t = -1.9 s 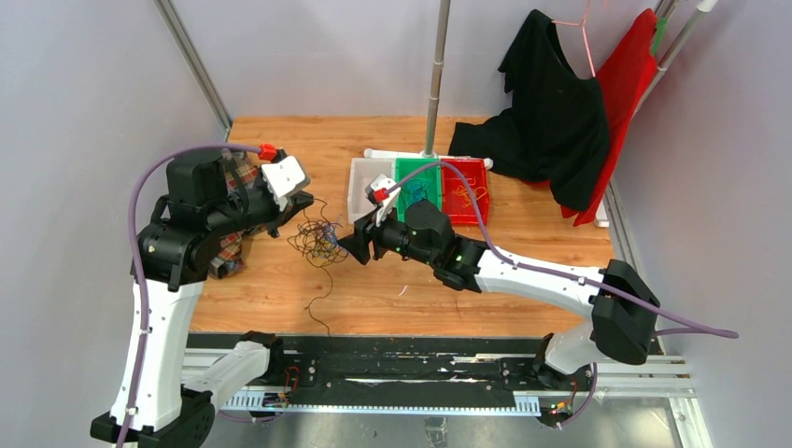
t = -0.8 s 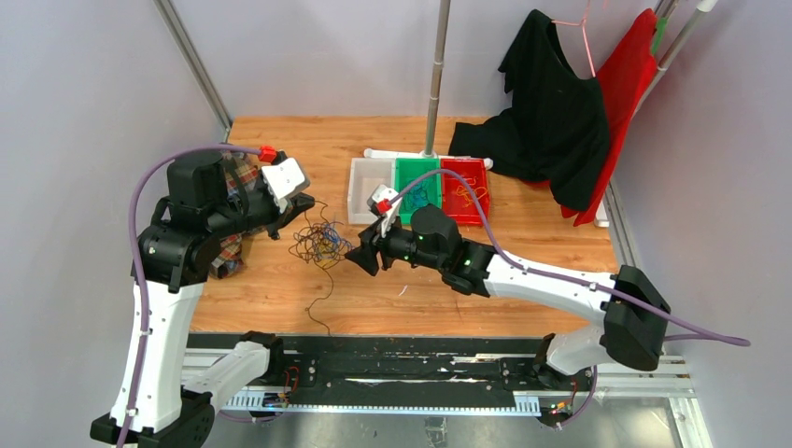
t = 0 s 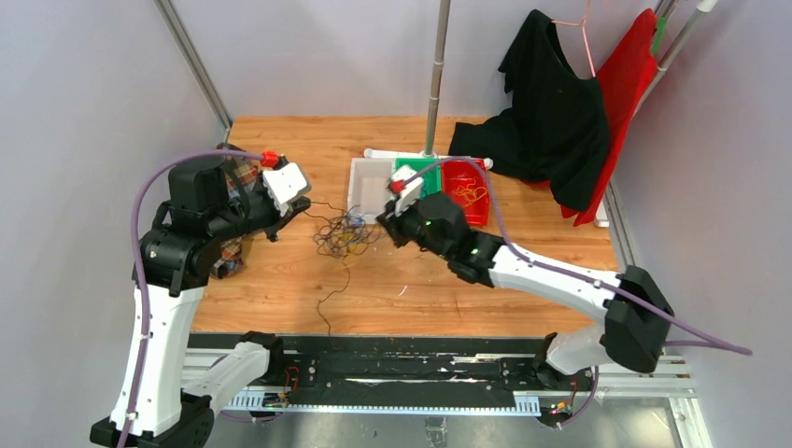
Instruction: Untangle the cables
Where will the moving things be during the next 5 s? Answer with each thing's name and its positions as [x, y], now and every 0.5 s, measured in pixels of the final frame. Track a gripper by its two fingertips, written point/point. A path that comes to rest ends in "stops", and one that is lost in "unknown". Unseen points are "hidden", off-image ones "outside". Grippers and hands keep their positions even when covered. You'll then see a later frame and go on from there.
blue cable: [355, 225] [442, 207] [507, 182] [537, 164] [541, 150] [511, 126] [464, 70] [434, 84] [420, 105] [417, 128] [415, 161]
blue cable: [345, 233] [382, 235] [367, 252] [358, 259] stops
yellow cable: [350, 241] [395, 230] [378, 247] [364, 261] [352, 270] stops
yellow cable: [349, 243] [393, 232] [375, 249] [360, 262] [349, 273] stops
dark brown cable: [338, 248] [390, 248] [369, 265] [354, 273] [345, 273] stops
robot's left gripper: [311, 202]/[311, 203] [284, 246]/[284, 247] [263, 278]/[263, 278] [246, 284]/[246, 285] [276, 232]/[276, 232] [296, 228]/[296, 228] [297, 248]/[297, 248] [296, 250]/[296, 251] stops
robot's right gripper: [377, 217]/[377, 217] [487, 175]/[487, 175] [540, 150]/[540, 150] [656, 136]/[656, 136] [565, 109]/[565, 109] [480, 94]/[480, 94] [470, 39]/[470, 39] [436, 64]/[436, 64] [424, 94]/[424, 94] [421, 102]/[422, 102] [411, 152]/[411, 152]

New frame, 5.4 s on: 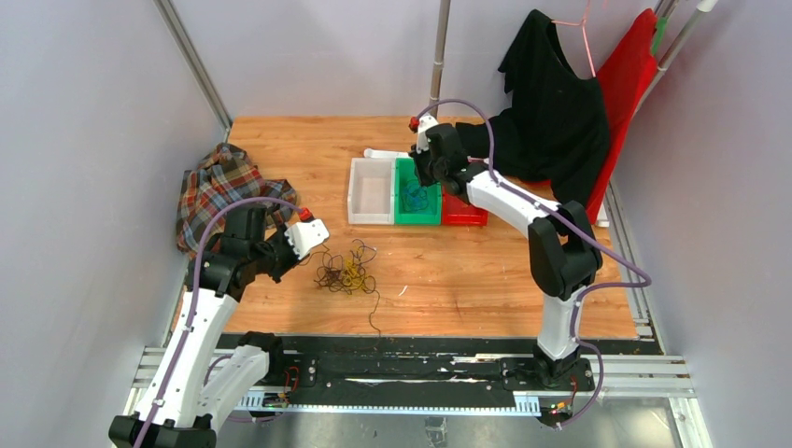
blue cable: [354, 261] [354, 261] [354, 261] [355, 261] [364, 246] [379, 216] [424, 184] [470, 154] [527, 123] [604, 92] [480, 116]
yellow cable: [353, 272] [351, 272] [349, 274] [350, 275] [350, 273] [349, 267] [369, 246] [392, 224] [400, 217] [351, 269] [360, 269]
yellow cable: [350, 275] [349, 275] [347, 275] [347, 277] [348, 277] [345, 276] [344, 273] [346, 269] [345, 265] [333, 262] [344, 263]
dark brown cable: [346, 274] [344, 275] [343, 277] [345, 279] [349, 275] [353, 266] [348, 261] [343, 257] [339, 254] [342, 257] [349, 257]
robot's left gripper: [298, 257]/[298, 257] [297, 255]/[299, 258] [298, 245]/[313, 274] [316, 260]/[328, 285] [326, 274]/[327, 275] [307, 276]/[307, 276] [279, 285]/[279, 285] [266, 288]/[266, 288] [264, 282]/[264, 282] [258, 281]/[258, 281] [277, 255]/[277, 255]
robot's right gripper: [416, 173]/[416, 172] [410, 178]/[429, 169] [374, 238]/[393, 224] [368, 258]/[379, 254] [379, 242]/[379, 242] [399, 200]/[399, 200] [456, 152]/[456, 152] [517, 113]/[517, 113] [563, 94]/[564, 94] [668, 54]/[668, 54] [504, 89]/[504, 89]

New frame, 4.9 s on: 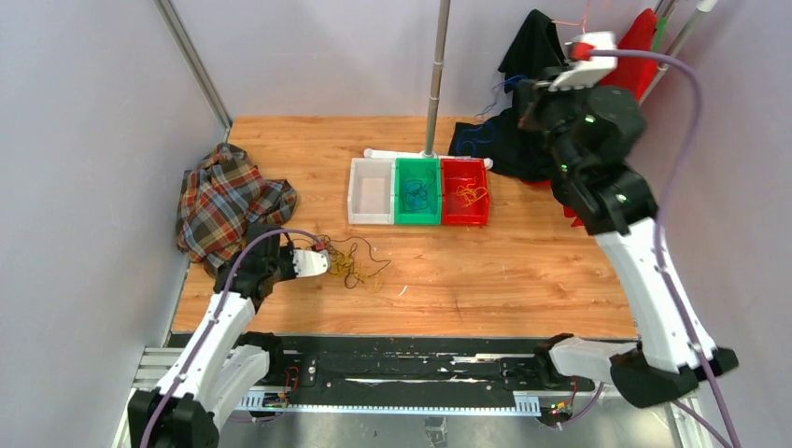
blue cable: [485, 114] [439, 134] [422, 139] [421, 163] [417, 189] stops
yellow cable: [359, 270] [368, 266] [368, 266] [368, 266] [368, 266] [366, 265] [365, 264] [363, 264] [367, 263] [380, 261] [389, 260]
yellow cable: [343, 264] [351, 260] [350, 260] [350, 260] [351, 260] [351, 259] [350, 259] [349, 259] [350, 261] [357, 261] [366, 260]
dark brown cable: [348, 257] [355, 254] [353, 254] [351, 254] [345, 254] [340, 255] [335, 257] [331, 259] [333, 259] [341, 255] [351, 257]
robot's left gripper: [274, 258]/[274, 258] [292, 257]/[294, 262] [290, 250]/[302, 280] [299, 237]/[313, 266] [301, 222]/[320, 247] [319, 224]/[332, 243] [329, 245]/[332, 251] [329, 250]/[329, 250] [326, 254]/[326, 254] [308, 242]/[308, 242] [306, 241]/[311, 250]
robot's right gripper: [522, 81]/[522, 81] [452, 114]/[452, 114] [432, 113]/[432, 113] [431, 141]/[431, 141] [421, 169]/[422, 168] [418, 151]/[440, 143] [387, 236]/[406, 224] [358, 262]/[374, 249] [372, 264]/[372, 264] [405, 260]/[405, 260] [411, 249]/[411, 249]

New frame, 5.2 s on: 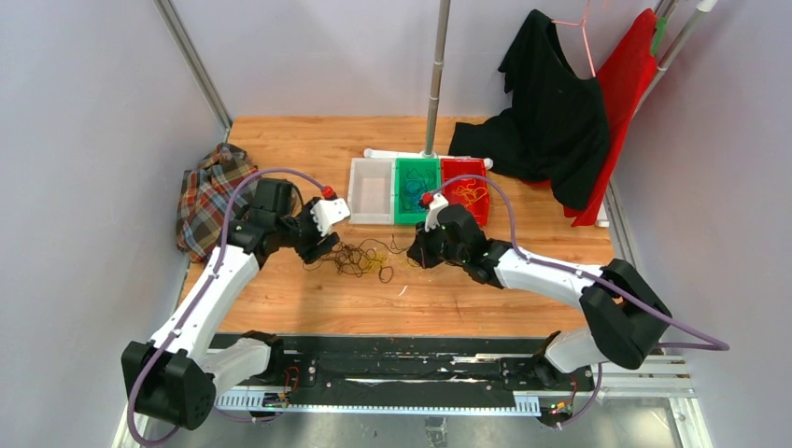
yellow cable: [392, 260] [396, 259] [394, 261] [390, 264] [389, 267] [388, 267] [384, 265] [382, 267] [391, 259] [401, 242] [413, 239]
yellow cable: [370, 260] [373, 262] [373, 265] [372, 269] [372, 272] [369, 274] [365, 276] [364, 277] [359, 273] [329, 264] [305, 264]
dark brown cable: [355, 257] [354, 259] [352, 263] [350, 268] [349, 270] [348, 272] [344, 275] [340, 276] [336, 272] [311, 264] [292, 264]
robot's left gripper: [323, 229]/[333, 250] [362, 242]/[365, 266] [363, 255]/[363, 256] [360, 259]/[360, 260] [359, 262]/[359, 262] [356, 259]/[356, 259] [343, 266]/[343, 266] [342, 265]/[342, 266] [340, 264]/[340, 265] [300, 254]/[300, 255] [260, 241]/[260, 242]
robot's right gripper: [408, 253]/[408, 253] [415, 252]/[415, 252] [414, 244]/[424, 239] [389, 254]/[404, 246] [372, 253]/[387, 245] [388, 247]/[388, 247] [410, 238]/[413, 237] [398, 249]/[412, 243] [408, 255]/[409, 254] [474, 229]/[474, 229] [565, 237]/[565, 237]

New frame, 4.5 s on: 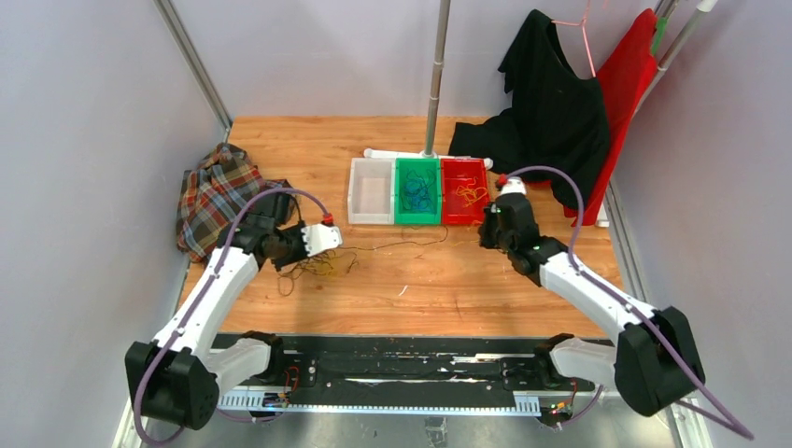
yellow cable: [398, 243] [414, 238] [426, 235] [402, 240] [378, 245] [417, 193] [458, 191] [465, 194] stops
yellow cable: [323, 264] [303, 264] [288, 262] [304, 260] [320, 259] stops
dark brown cable: [307, 264] [291, 264] [278, 261] [291, 259] [305, 256] stops
robot's left gripper: [295, 253]/[295, 253] [257, 243]/[257, 244] [262, 246]/[263, 247] [292, 226]/[306, 261] [325, 221]/[336, 258] [312, 227]/[326, 258] [288, 256]/[298, 279] [290, 262]/[293, 269] [291, 261]/[293, 267] [288, 254]/[294, 273] [287, 253]/[293, 272]
robot's right gripper: [481, 229]/[482, 229] [572, 237]/[572, 237] [573, 219]/[573, 219] [493, 188]/[494, 188] [407, 203]/[407, 203] [435, 159]/[435, 159] [486, 154]/[486, 154] [486, 150]/[486, 150] [484, 145]/[484, 145] [463, 174]/[482, 167] [462, 165]/[486, 161]

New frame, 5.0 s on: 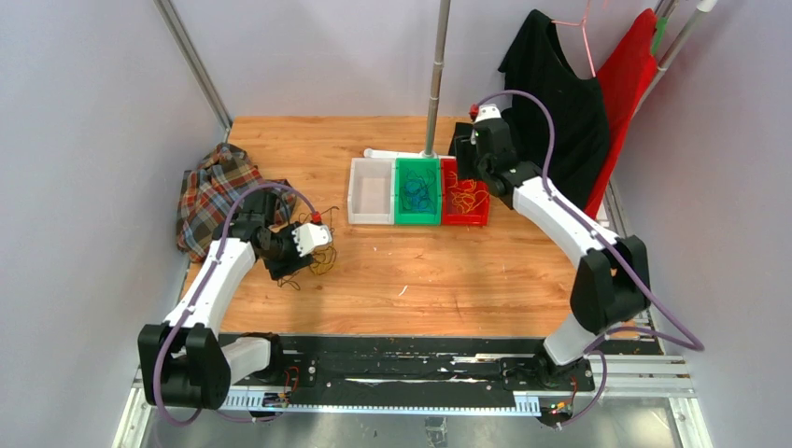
robot's left gripper: [287, 253]/[293, 272] [289, 252]/[295, 271] [286, 249]/[294, 272] [287, 250]/[293, 269] [290, 254]/[293, 262] [296, 252]/[302, 269] [304, 259]/[305, 259] [314, 252]/[314, 252] [300, 252]/[300, 252] stops
robot's right gripper: [462, 166]/[486, 162] [471, 196]/[483, 197] [471, 203]/[479, 203] [460, 203]/[465, 202] [447, 170]/[468, 169] [426, 193]/[448, 190] [396, 222]/[416, 214] [359, 251]/[376, 239] [341, 263]/[356, 252] [331, 265]/[344, 254] [342, 262]/[342, 262]

